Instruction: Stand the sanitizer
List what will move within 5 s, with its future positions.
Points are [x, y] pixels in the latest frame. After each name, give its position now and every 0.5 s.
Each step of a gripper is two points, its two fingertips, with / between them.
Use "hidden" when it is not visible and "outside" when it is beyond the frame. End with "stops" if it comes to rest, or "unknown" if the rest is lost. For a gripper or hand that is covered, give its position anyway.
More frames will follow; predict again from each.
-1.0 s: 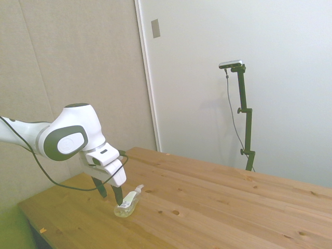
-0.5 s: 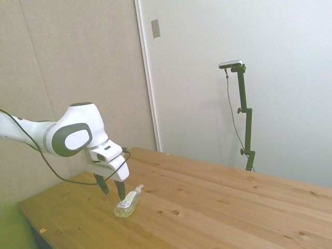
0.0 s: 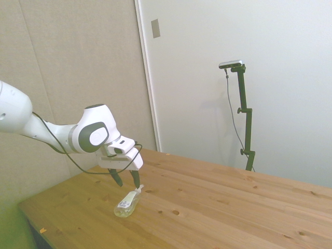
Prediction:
clear sanitizer pump bottle: [128, 203] [128, 203] [129, 203] [130, 204] [131, 204] [141, 194] [153, 184] [172, 175] [177, 169] [179, 171] [181, 172]
gripper: [138, 186]/[123, 184] [149, 184]/[135, 183] [154, 190]/[139, 188] [155, 193]/[143, 190] [153, 193]/[146, 191] [155, 190]/[154, 190] [168, 167]/[167, 166] [173, 155]/[172, 155] [178, 152]/[177, 151] [181, 152]/[180, 151] [181, 155]/[180, 153]

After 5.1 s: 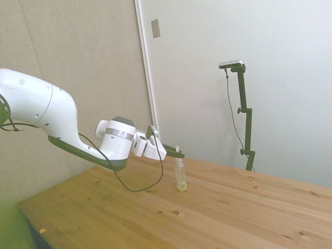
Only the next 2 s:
gripper: [181, 155]/[179, 152] [178, 162]/[174, 156] [169, 162]/[161, 157] [165, 164]/[155, 161] [153, 171]/[141, 167]

